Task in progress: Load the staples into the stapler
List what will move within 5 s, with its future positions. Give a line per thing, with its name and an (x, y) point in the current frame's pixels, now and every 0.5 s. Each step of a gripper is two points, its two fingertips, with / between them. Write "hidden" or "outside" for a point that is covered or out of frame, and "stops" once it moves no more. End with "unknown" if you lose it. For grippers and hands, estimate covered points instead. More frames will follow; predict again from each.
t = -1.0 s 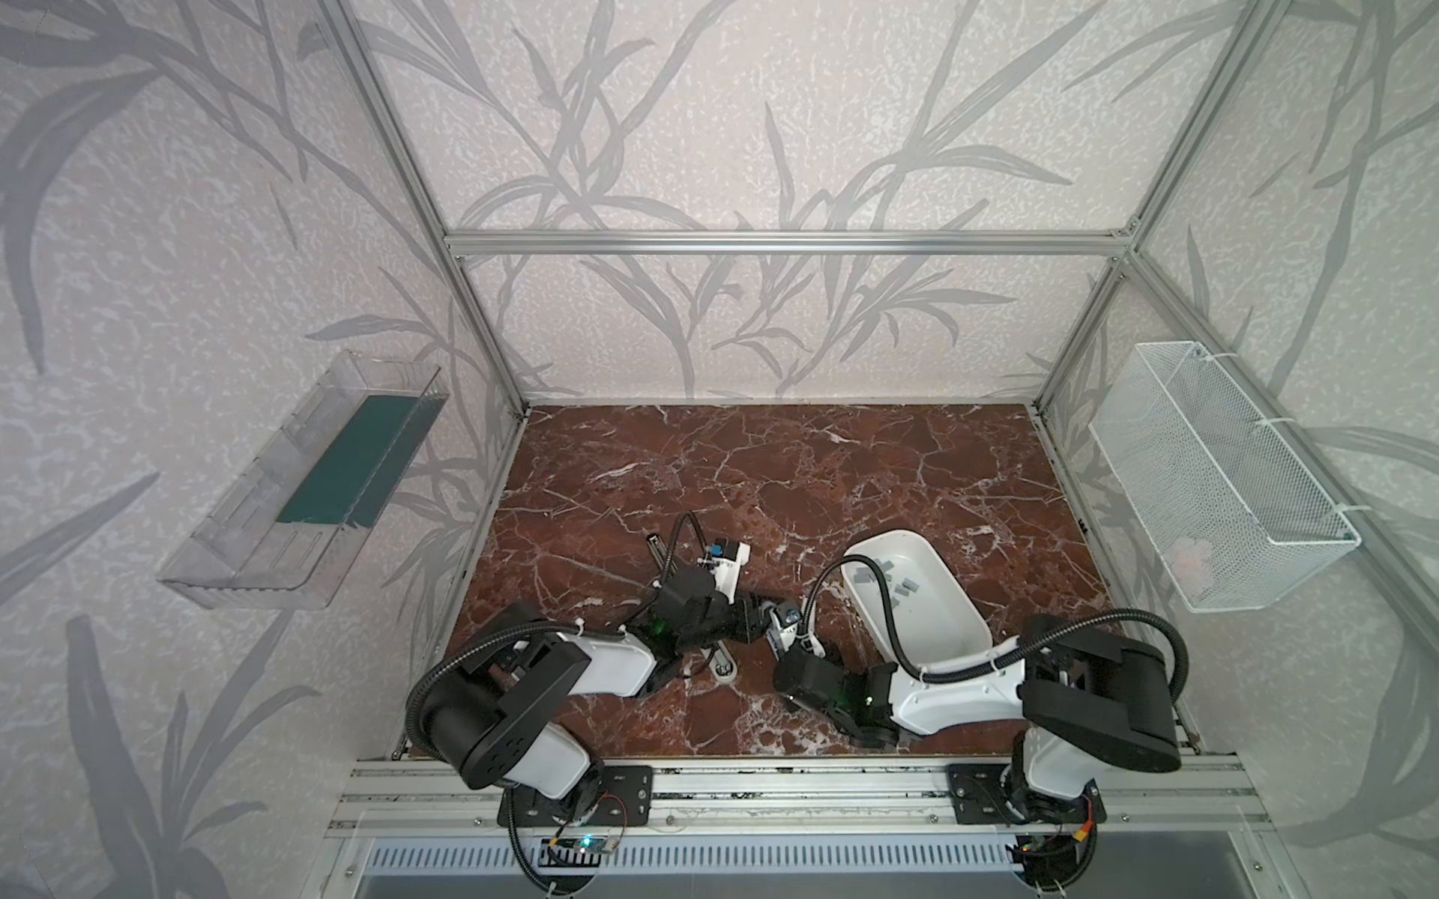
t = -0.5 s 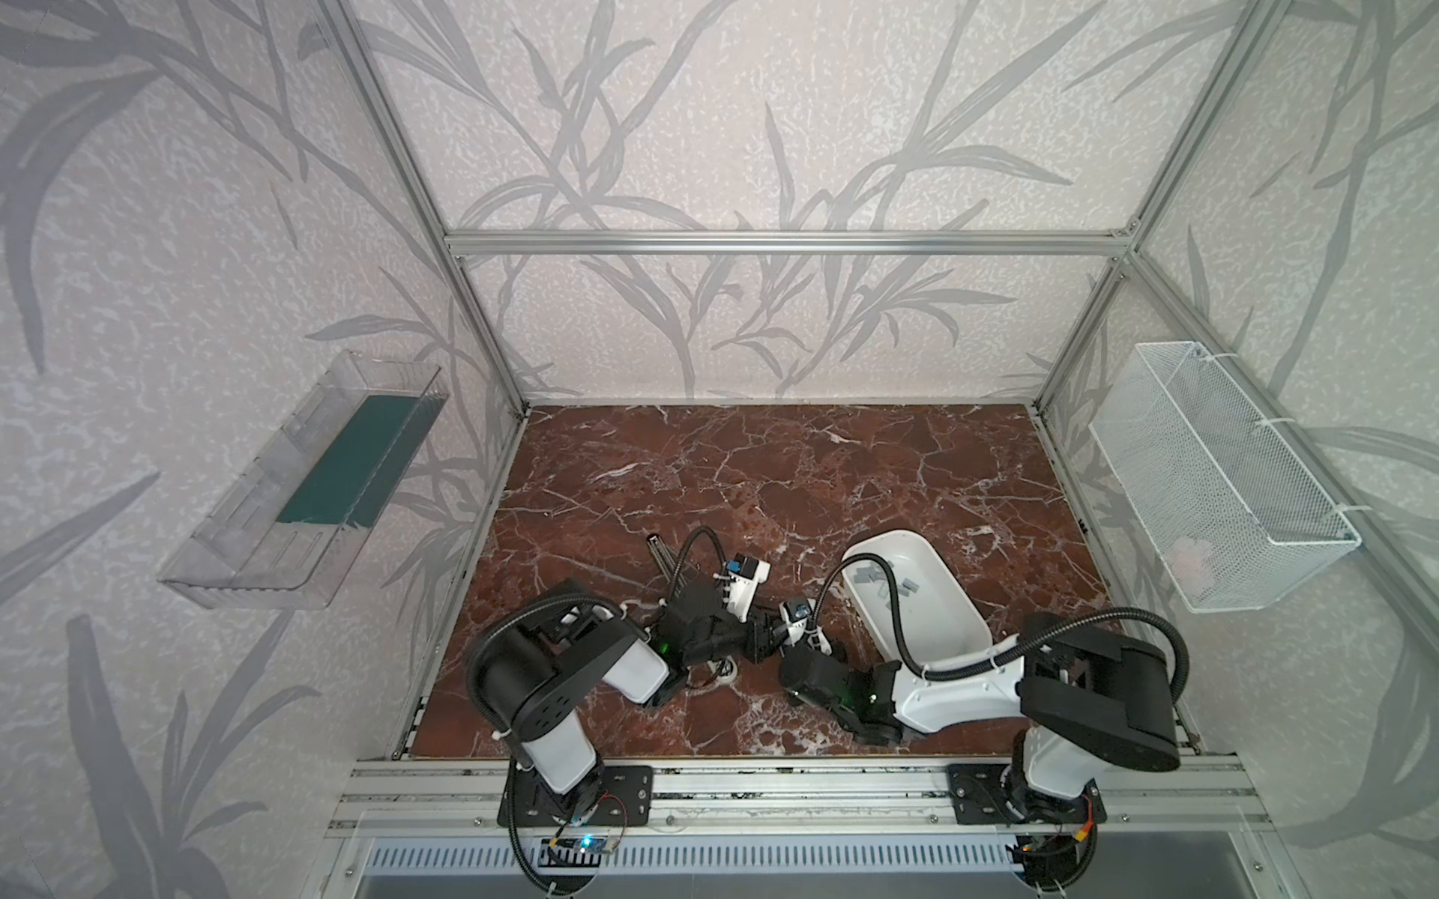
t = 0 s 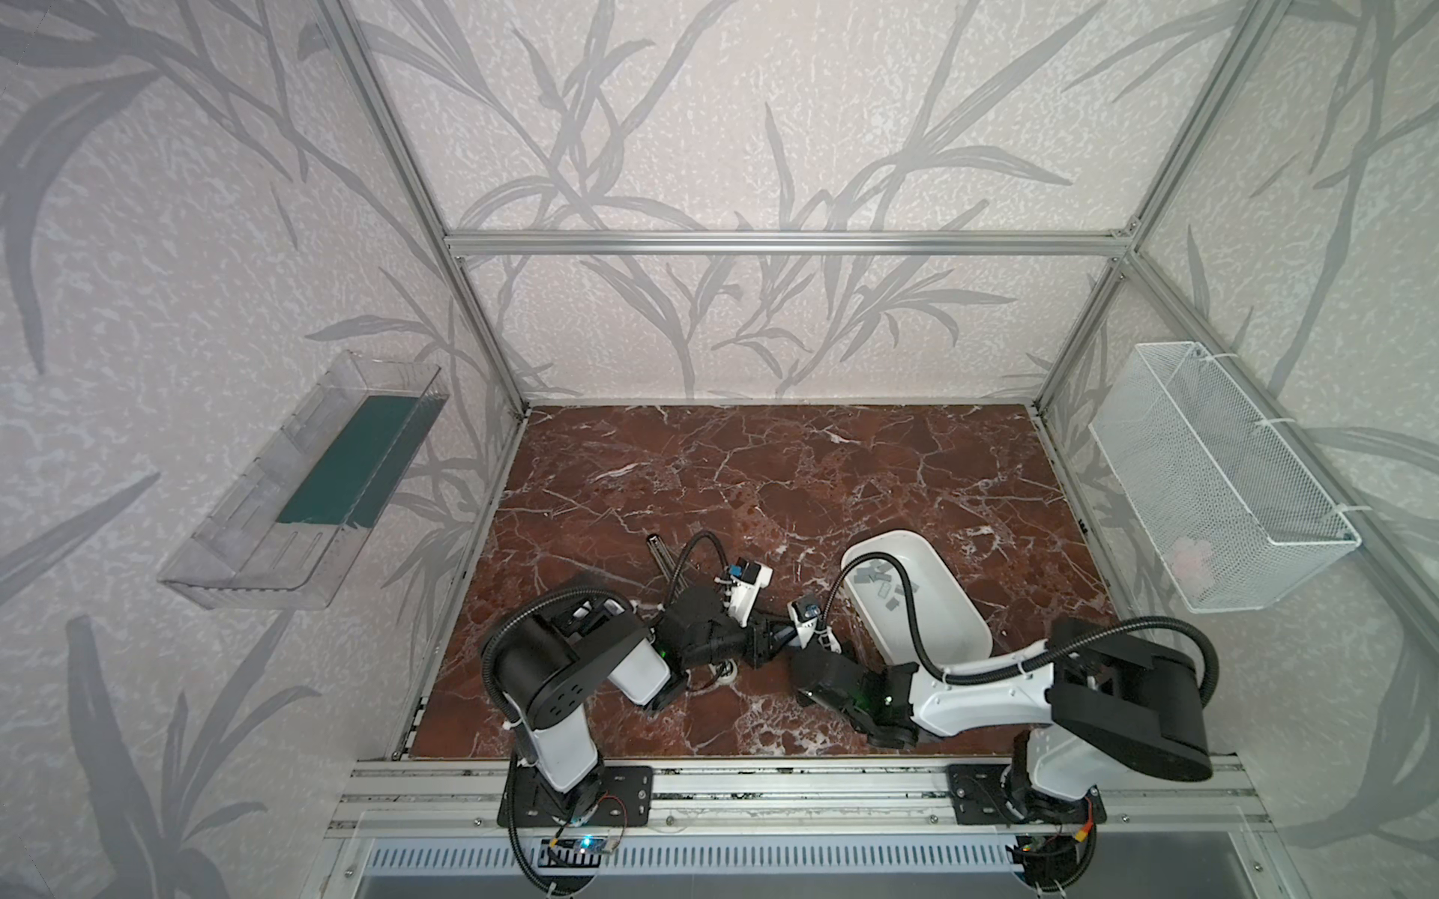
beige and black stapler: (693, 609) (693, 609) (692, 609) (690, 609) (688, 609) (688, 611) (685, 612) (675, 615) stops
robot's left gripper: (793, 620)/(802, 627) (791, 621)/(801, 628) (778, 619)/(789, 626) (770, 616)/(782, 623) (768, 616)/(780, 622) (733, 549)/(759, 558) (610, 596)/(644, 580) (628, 587)/(657, 571) (632, 599)/(666, 574) (625, 587)/(661, 557) (629, 553)/(658, 525)
robot's right gripper: (786, 648)/(805, 640) (795, 636)/(810, 628) (786, 630)/(794, 626) (780, 631)/(786, 629) (777, 625)/(787, 622) (762, 612)/(788, 601) (704, 669)/(735, 639) (694, 671)/(707, 658) (700, 662)/(707, 656) stops

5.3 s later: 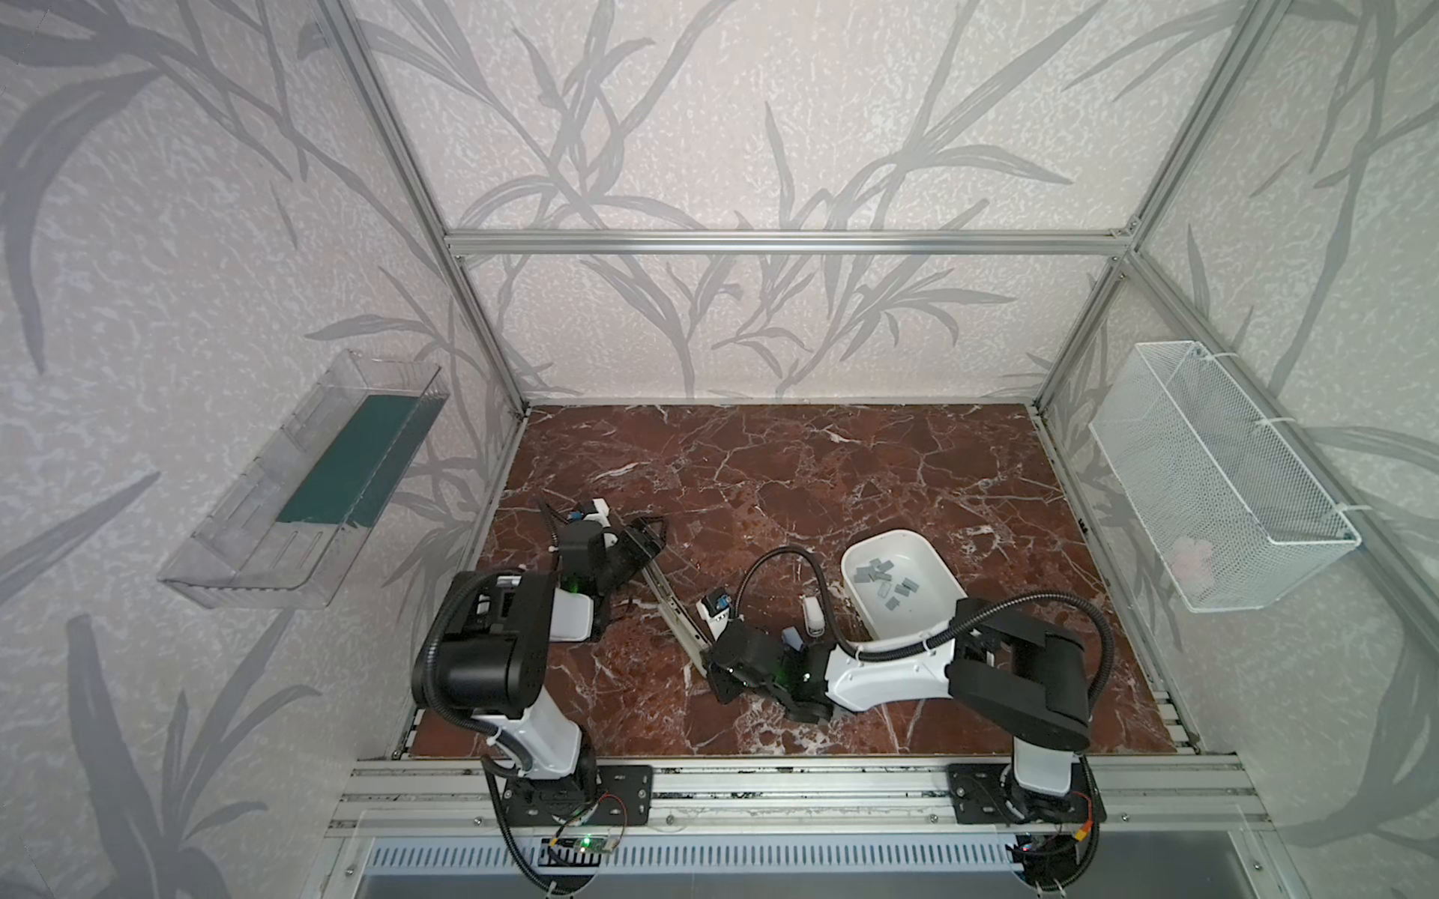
beige and black stapler: (668, 605) (690, 623) (698, 628) (704, 629) (713, 632) (706, 632) stops
robot's left gripper: (644, 541)/(667, 519) (683, 543)/(711, 539) (673, 576)/(702, 574) (682, 577)/(715, 578) (695, 587)/(738, 592) (690, 568)/(731, 572) (681, 588)/(719, 589) (664, 542)/(714, 541) (546, 531)/(607, 514) (534, 547)/(590, 532) (557, 537)/(611, 526)
robot's right gripper: (702, 657)/(708, 652) (707, 653)/(713, 648) (712, 658)/(727, 646) (725, 665)/(743, 650) (730, 664)/(749, 648) (732, 647)/(748, 635) (711, 638)/(725, 627) (713, 619)/(746, 596) (970, 493)/(1035, 504) (963, 531)/(1017, 542) (933, 523)/(987, 523)

